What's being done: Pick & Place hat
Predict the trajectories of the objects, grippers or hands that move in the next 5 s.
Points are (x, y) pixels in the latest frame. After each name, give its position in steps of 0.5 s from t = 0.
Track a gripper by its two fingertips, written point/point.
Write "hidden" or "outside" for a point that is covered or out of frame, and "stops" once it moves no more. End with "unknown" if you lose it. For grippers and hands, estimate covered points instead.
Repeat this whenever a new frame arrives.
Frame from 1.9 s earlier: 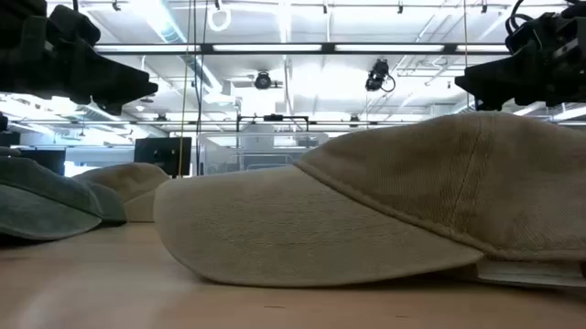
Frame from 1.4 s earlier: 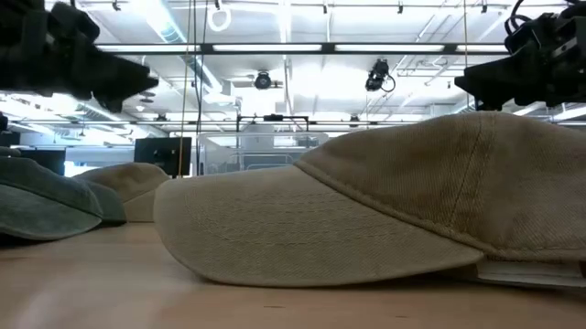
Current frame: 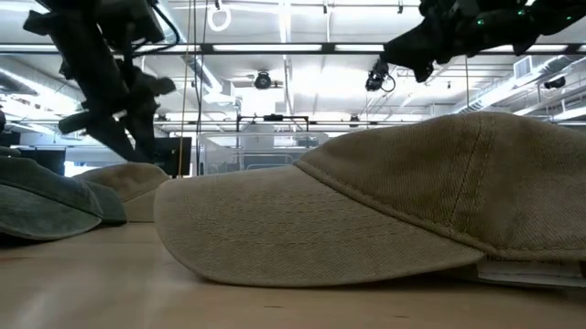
tan baseball cap: (137, 193) (139, 195) (146, 196) (158, 195) (161, 194) (162, 194) (166, 195) (209, 131) (245, 101) (260, 130) (254, 173)
robot's left gripper: (136, 164)/(153, 159) (141, 195)/(161, 193) (174, 200)/(176, 200) (192, 176)/(192, 176) (186, 180)/(197, 174) (194, 179)/(210, 169) (203, 192)/(211, 188) (228, 118)/(228, 117) (261, 48)/(261, 48) (270, 112)/(270, 112) (267, 147)/(270, 147)
robot's right gripper: (383, 50)/(380, 59) (382, 55)/(378, 63) (382, 57)/(378, 64) (382, 57)/(378, 65) (383, 56)/(379, 64) (383, 58)/(378, 66) (379, 69)/(375, 76) (379, 69)/(375, 76) (379, 67)/(374, 74) (378, 65)/(374, 72) (384, 78)/(380, 85)

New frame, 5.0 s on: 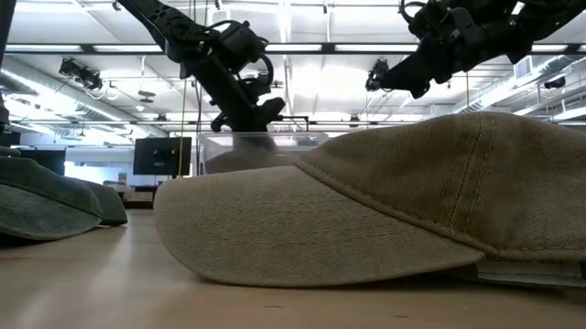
dark green baseball cap: hidden hidden hidden hidden hidden hidden (322, 169) (354, 108) (431, 98) (459, 119) hidden
robot's left gripper: (267, 147)/(270, 147) (270, 139)/(279, 138) (285, 94)/(292, 92) (254, 44)/(259, 39) (240, 92)/(245, 88) (235, 103)/(240, 99) (234, 106)/(238, 101) (234, 106)/(238, 101) (234, 106)/(239, 101) (234, 106)/(239, 101) (231, 110)/(235, 105)
robot's right gripper: (384, 78)/(380, 85) (386, 82)/(382, 89) (387, 81)/(382, 88) (380, 59)/(375, 67) (347, 101)/(344, 109) (329, 180)/(330, 183) (332, 180)/(332, 181) (349, 72)/(349, 72) (421, 89)/(421, 89) (439, 127)/(439, 127) (420, 158)/(421, 157)

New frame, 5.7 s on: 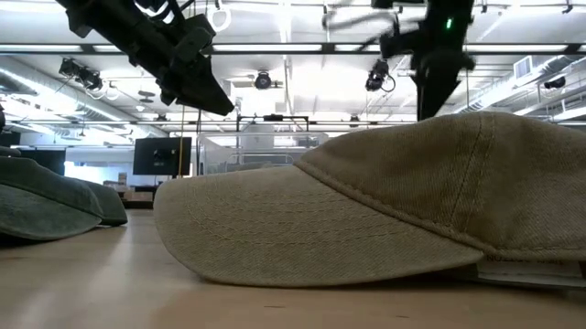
tan baseball cap: hidden hidden hidden hidden (334, 92) (307, 76) (292, 59) (291, 54) (283, 44) (276, 49) (273, 82)
robot's left gripper: (228, 113)/(232, 109) (228, 113)/(233, 109) (228, 113)/(233, 109) (229, 113)/(234, 108) (238, 100)/(242, 91) (256, 64)/(260, 52) (258, 60)/(262, 48) (259, 57)/(263, 45) (263, 43)/(267, 32) (263, 54)/(263, 53) (255, 77)/(256, 76)
robot's right gripper: (424, 125)/(421, 122) (531, 142)/(501, 151) (548, 190)/(514, 192) (502, 162)/(500, 162) (332, 68)/(332, 68) (302, 46)/(302, 47) (306, 57)/(307, 57) (294, 31)/(294, 32) (284, 11)/(284, 11) (289, 33)/(291, 35) (298, 52)/(303, 54)

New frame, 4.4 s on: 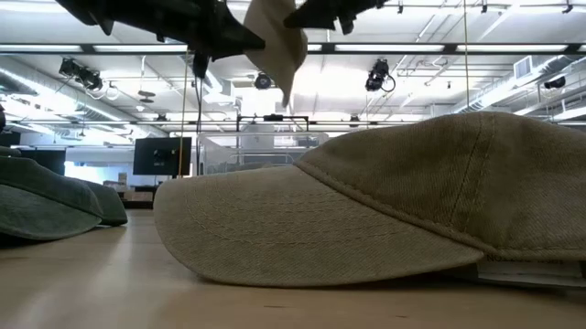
tan baseball cap: (277, 43) (273, 76) (271, 111) (275, 90) (268, 103) (263, 120) (261, 133) (263, 142) (262, 151) (261, 153) (259, 160)
robot's left gripper: (264, 48)/(264, 46) (255, 74)/(256, 73) (251, 96)/(251, 95) (244, 90)/(243, 89) (234, 101)/(234, 99) (233, 110)/(232, 101) (238, 87)/(237, 84) (247, 76)/(247, 76) (254, 132)/(254, 132) (259, 119)/(259, 119) (263, 134)/(263, 134)
robot's right gripper: (286, 24)/(287, 24) (297, 50)/(302, 52) (300, 56)/(305, 58) (301, 60)/(306, 59) (304, 64)/(308, 64) (298, 62)/(302, 64) (272, 100)/(272, 100) (287, 126)/(287, 126) (292, 75)/(292, 75) (305, 26)/(305, 26) (307, 32)/(307, 32)

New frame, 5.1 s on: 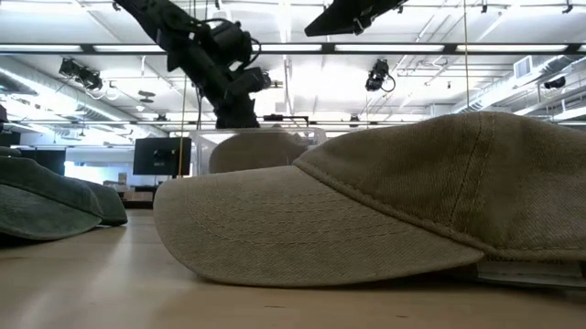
tan baseball cap: (389, 201) (389, 201) (389, 201) (389, 201) (357, 159) (326, 117) (305, 109) (291, 123) (277, 137) (271, 145) (270, 149)
robot's left gripper: (263, 142)/(263, 142) (253, 144)/(253, 144) (253, 77)/(253, 76) (267, 38)/(265, 27) (267, 7)/outside outside (224, 20)/(222, 2) (226, 33)/(226, 21) (225, 37)/(225, 25) (230, 53)/(237, 50) (234, 113)/(239, 111)
robot's right gripper: (307, 33)/(307, 33) (308, 35)/(308, 35) (353, 58)/(350, 61) (352, 122)/(320, 132) (338, 215)/(312, 208) (312, 182)/(310, 181) (308, 50)/(308, 49) (284, 71)/(285, 71) (277, 128)/(278, 127) (272, 116)/(276, 112) (300, 71)/(302, 66)

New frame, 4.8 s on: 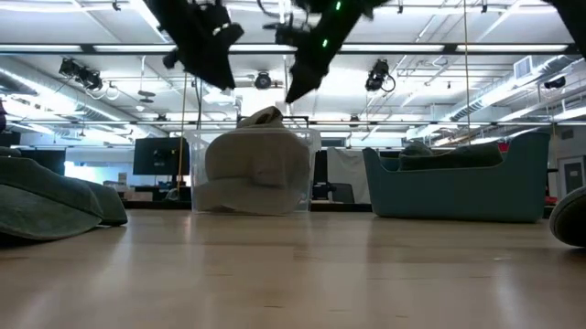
tan baseball cap: (271, 147) (269, 152) (261, 154) (256, 154) stops
dark green baseball cap: (577, 218) (577, 218) (577, 218) (577, 218) (577, 218) (577, 218) (573, 211) (566, 212) (483, 129) (444, 101) (447, 111)
robot's left gripper: (225, 89)/(233, 87) (262, 137)/(262, 136) (249, 166)/(249, 166) (249, 92)/(249, 92) (254, 60)/(255, 57) stops
robot's right gripper: (286, 101)/(289, 95) (337, 39)/(337, 38) (365, 38)/(365, 37) (412, 35)/(412, 35) outside outside outside outside (459, 53)/(459, 53) (441, 66)/(441, 66) (441, 89)/(441, 89)

